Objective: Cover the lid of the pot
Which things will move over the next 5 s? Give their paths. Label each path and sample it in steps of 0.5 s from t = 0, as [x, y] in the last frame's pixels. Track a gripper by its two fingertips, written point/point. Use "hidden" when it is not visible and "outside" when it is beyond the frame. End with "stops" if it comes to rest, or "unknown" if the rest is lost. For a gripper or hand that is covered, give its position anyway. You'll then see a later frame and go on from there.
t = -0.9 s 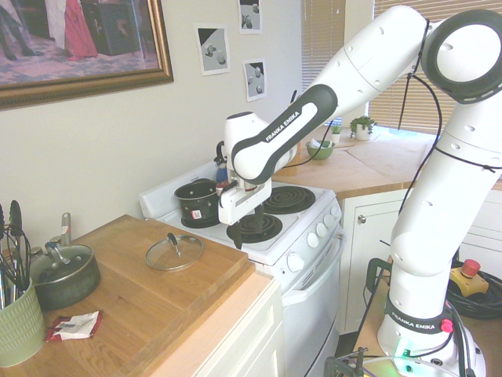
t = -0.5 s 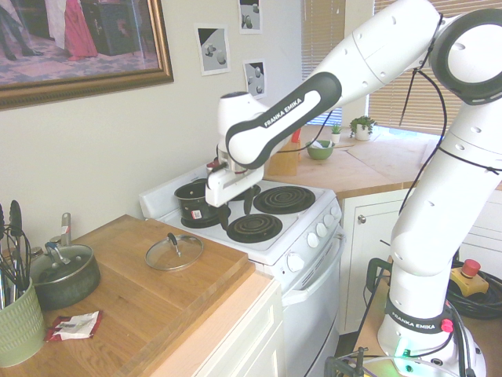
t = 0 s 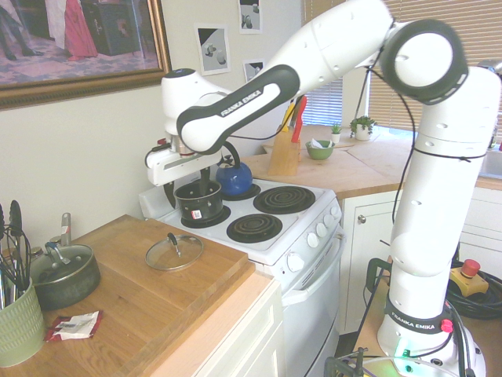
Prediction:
glass pot lid: [174, 252] [174, 252] [174, 252] [175, 252] [178, 251] [178, 250] [176, 249] [172, 222] [188, 186] [196, 179] [195, 183]
robot gripper: [174, 208]/[203, 196] [152, 224]/[185, 210] [155, 239]/[186, 227] [159, 248]/[187, 237] [163, 248]/[183, 241] [169, 245]/[179, 242] [171, 242]/[177, 241] [166, 215]/[173, 215] [183, 179]/[189, 179] [191, 172]/[196, 171] [190, 176]/[195, 175]

